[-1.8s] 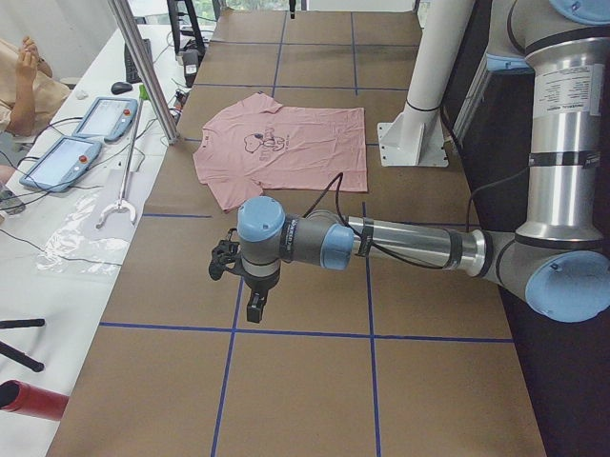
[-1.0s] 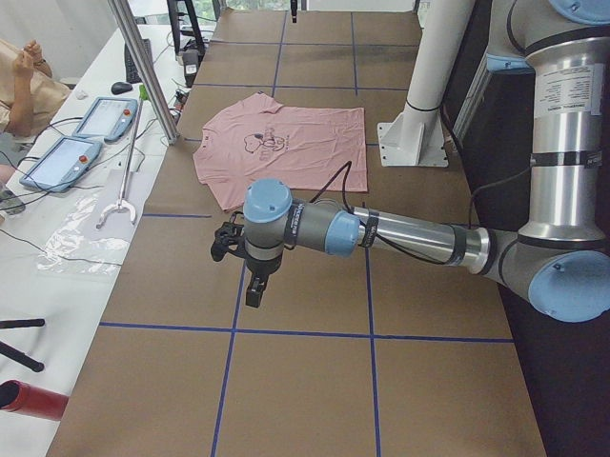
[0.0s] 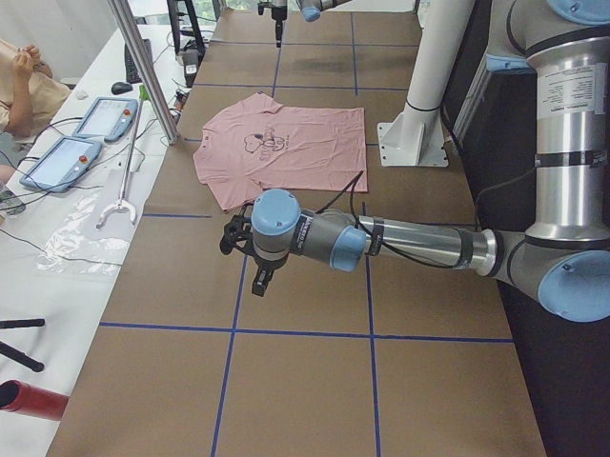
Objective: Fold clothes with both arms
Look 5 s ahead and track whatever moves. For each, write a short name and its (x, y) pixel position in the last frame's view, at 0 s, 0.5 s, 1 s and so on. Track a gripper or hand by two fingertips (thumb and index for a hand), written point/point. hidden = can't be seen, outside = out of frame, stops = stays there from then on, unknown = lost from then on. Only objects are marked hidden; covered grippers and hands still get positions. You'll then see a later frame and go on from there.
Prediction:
hand on the right: (24, 51)/(30, 46) (24, 46)/(29, 40) (24, 42)/(29, 34) (24, 42)/(29, 35) (24, 43)/(29, 35) (24, 42)/(29, 35) (24, 41)/(29, 33) (13, 35)/(14, 27) (2, 29)/(0, 20) stops
robot's left gripper: (262, 288)/(275, 257) (262, 288)/(275, 257) (261, 287)/(275, 256) (261, 286)/(275, 255) (261, 286)/(275, 255) (261, 286)/(275, 255) (261, 285)/(275, 254) (262, 283)/(276, 252) (262, 272)/(276, 241) (254, 257)/(268, 228) (235, 221)/(245, 195)
robot's right gripper: (279, 49)/(279, 42) (260, 79)/(264, 70) (256, 93)/(261, 86) (257, 96)/(262, 90) (258, 96)/(261, 92) (255, 95)/(256, 94) (251, 99)/(251, 98) (246, 107)/(246, 106) (247, 116)/(250, 113) (243, 110)/(251, 102) (254, 79)/(261, 74)

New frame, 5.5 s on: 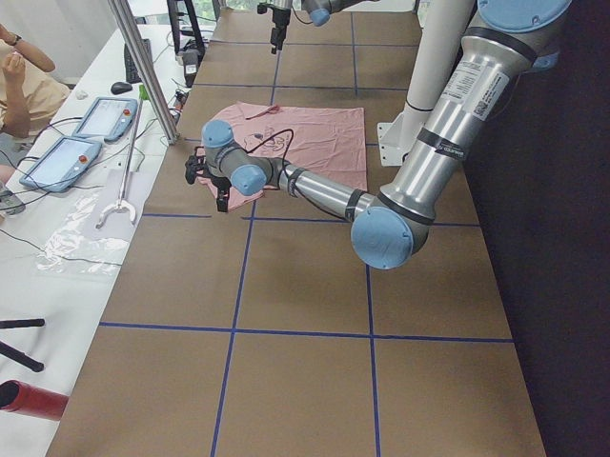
robot's left gripper: (226, 211)/(229, 189) (224, 209)/(226, 189) (220, 211)/(223, 195) (221, 212)/(223, 198) (222, 213)/(224, 201) (224, 213)/(226, 202) (226, 205)/(226, 205) (233, 176)/(233, 176) (235, 161)/(235, 161) (230, 161)/(230, 160) (251, 151)/(251, 136)

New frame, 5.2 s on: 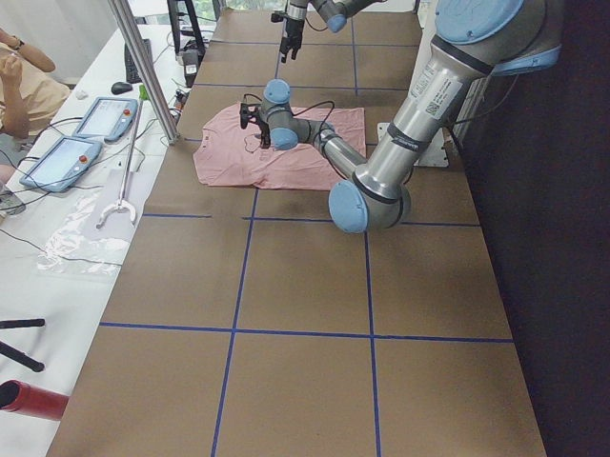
hand on the right: (1, 37)/(0, 30) (1, 35)/(0, 27) (1, 33)/(0, 24) (1, 31)/(0, 22) (1, 28)/(0, 19) (1, 29)/(0, 20) (1, 29)/(0, 20) (1, 27)/(0, 20) (1, 25)/(0, 18) (1, 23)/(0, 16) (1, 21)/(0, 13)
robot's left gripper: (265, 147)/(265, 131) (287, 146)/(287, 128) (293, 147)/(292, 128) (292, 146)/(291, 125) (292, 147)/(291, 126) (292, 148)/(291, 126) (292, 149)/(291, 127) (292, 149)/(291, 127) (300, 152)/(295, 131) (339, 164)/(332, 146) (357, 184)/(349, 168)
robot's right gripper: (285, 66)/(294, 63) (312, 96)/(322, 91) (334, 107)/(344, 102) (346, 112)/(356, 107) (350, 112)/(360, 106) (354, 112)/(363, 106) (359, 114)/(366, 108) (362, 112)/(364, 111) (364, 109)/(364, 109) stops

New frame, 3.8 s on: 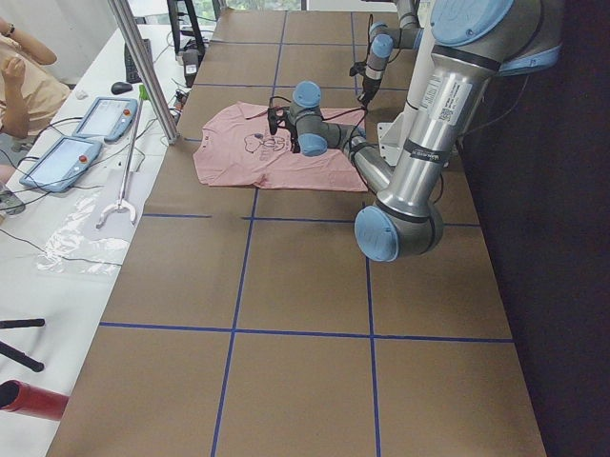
hand on the right: (1, 26)/(0, 19) (1, 24)/(0, 17) (1, 21)/(0, 14) (1, 19)/(0, 11) (17, 40)/(14, 32) (22, 46)/(17, 39) (23, 46)/(17, 40) (26, 47)/(21, 42) (13, 29)/(10, 23) (1, 14)/(0, 6) (1, 16)/(0, 9)
robot's left gripper: (293, 150)/(291, 128) (327, 158)/(320, 139) (353, 179)/(345, 162) (362, 192)/(354, 176) (364, 195)/(355, 181) (366, 196)/(359, 184) (368, 196)/(363, 186) (367, 190)/(366, 189) (376, 181)/(376, 181) (384, 166)/(384, 166) (336, 150)/(336, 150)
robot's right gripper: (363, 110)/(363, 110) (364, 108)/(364, 108) (365, 107)/(365, 107) (365, 107)/(365, 107) (365, 107)/(365, 107) (365, 107)/(365, 107) (365, 107)/(365, 107) (365, 107)/(365, 106) (367, 106)/(367, 106) (365, 98)/(365, 98) (330, 98)/(330, 98)

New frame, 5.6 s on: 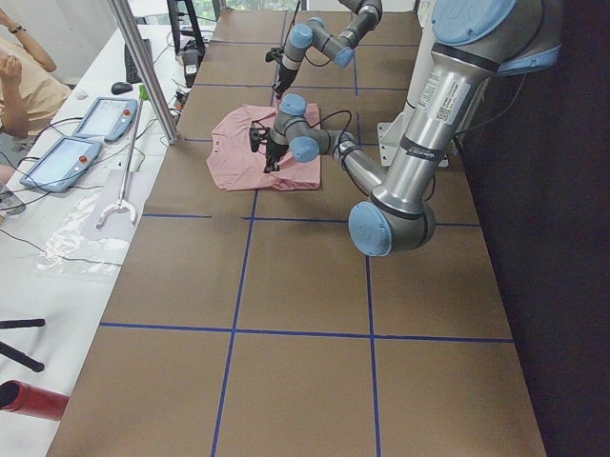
pink printed T-shirt: (267, 149) (263, 149) (259, 149) (255, 149) stops
hand on the right: (1, 19)/(0, 11) (1, 23)/(0, 15) (1, 27)/(0, 19) (1, 30)/(0, 23) stops
robot's left gripper: (266, 172)/(266, 172) (237, 184)/(237, 184) (231, 180)/(231, 180) (226, 180)/(226, 179) (222, 181)/(222, 181) (221, 184)/(221, 183) (221, 185)/(221, 176) (223, 179)/(223, 167) stops
robot's right gripper: (278, 99)/(278, 99) (255, 101)/(255, 101) (249, 100)/(250, 99) (246, 101)/(246, 101) (243, 101)/(243, 101) (242, 103)/(242, 103) (239, 103)/(246, 98) (265, 93)/(274, 89) (283, 101)/(292, 96) (289, 106)/(298, 102) (291, 109)/(300, 104)

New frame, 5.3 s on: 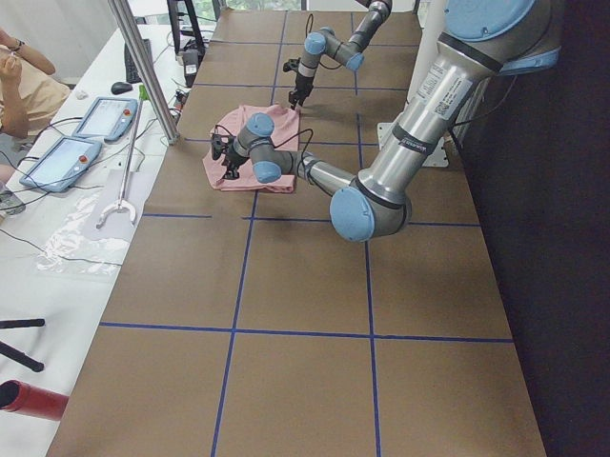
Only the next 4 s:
pink printed T-shirt: (253, 149) (257, 147) (261, 145) (267, 142) (281, 135) (291, 130) (294, 128) (303, 126) (318, 123)
hand on the right: (1, 36)/(0, 29) (28, 55)/(32, 51) (55, 74)/(63, 73) (71, 88)/(83, 89) (60, 84)/(70, 86) (48, 78)/(54, 80) (34, 67)/(32, 65) (27, 62)/(21, 57) (29, 63)/(24, 57)
robot's left gripper: (225, 178)/(225, 166) (226, 178)/(225, 166) (239, 168)/(239, 155) (249, 163)/(249, 150) (251, 163)/(251, 150) (252, 161)/(252, 148) (256, 161)/(256, 148) (261, 160)/(261, 147) (278, 156)/(276, 134)
robot's right gripper: (293, 110)/(300, 106) (297, 110)/(297, 110) (299, 102)/(300, 102) (311, 88)/(311, 88) (327, 82)/(327, 82) (336, 81)/(336, 81) (340, 82)/(340, 82) (352, 84)/(352, 84) (373, 86)/(373, 86)

